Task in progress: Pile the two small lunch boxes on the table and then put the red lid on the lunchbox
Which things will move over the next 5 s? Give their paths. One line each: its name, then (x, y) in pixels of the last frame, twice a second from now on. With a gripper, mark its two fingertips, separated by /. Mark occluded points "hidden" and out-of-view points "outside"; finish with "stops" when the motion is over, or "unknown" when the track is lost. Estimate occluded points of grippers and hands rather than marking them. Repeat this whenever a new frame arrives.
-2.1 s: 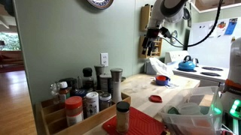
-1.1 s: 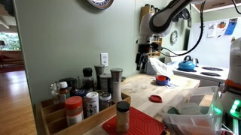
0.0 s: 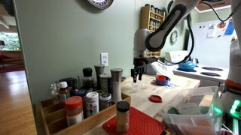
small clear plastic lunch box: (136, 88) (136, 88) (135, 87) (139, 83) (143, 78) (148, 73) (147, 75) (146, 77) (146, 79) (146, 81) (146, 82)
gripper: (139, 80)/(135, 82) (140, 82)/(136, 83) (138, 83)/(137, 83) (137, 75)/(137, 75) (145, 65)/(144, 65) (150, 68)/(149, 68) (148, 71)/(148, 71) (148, 73)/(148, 73) (148, 76)/(148, 76) (148, 77)/(148, 77) (149, 75)/(146, 76)

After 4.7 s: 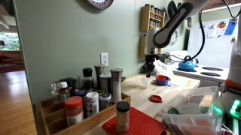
red lid: (156, 99) (156, 99) (156, 99) (156, 99) (156, 99) (156, 99) (156, 99) (156, 99) (156, 99) (155, 95) (154, 89)
gripper: (148, 77)/(148, 77) (148, 72)/(144, 74) (149, 67)/(142, 68) (155, 77)/(148, 77) (161, 86)/(149, 85) (160, 85)/(148, 85) (162, 90)/(150, 90) (163, 95)/(149, 95) (161, 99)/(149, 98) (162, 100)/(149, 99) (159, 98)/(148, 98)

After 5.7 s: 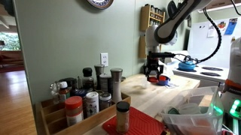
red lid: (153, 80) (151, 77) (149, 75) (149, 73) (148, 74) (147, 75) (147, 76) stops
gripper: (157, 80)/(149, 81) (156, 77)/(147, 78) (154, 76)/(146, 77) (152, 72)/(145, 74) (151, 73)/(146, 75) (151, 75)/(146, 77) (150, 75)/(145, 78) stops

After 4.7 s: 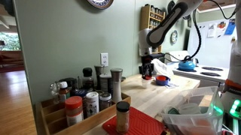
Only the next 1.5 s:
gripper: (150, 77)/(145, 79) (150, 74)/(143, 77) (149, 66)/(142, 68) (153, 53)/(146, 55)

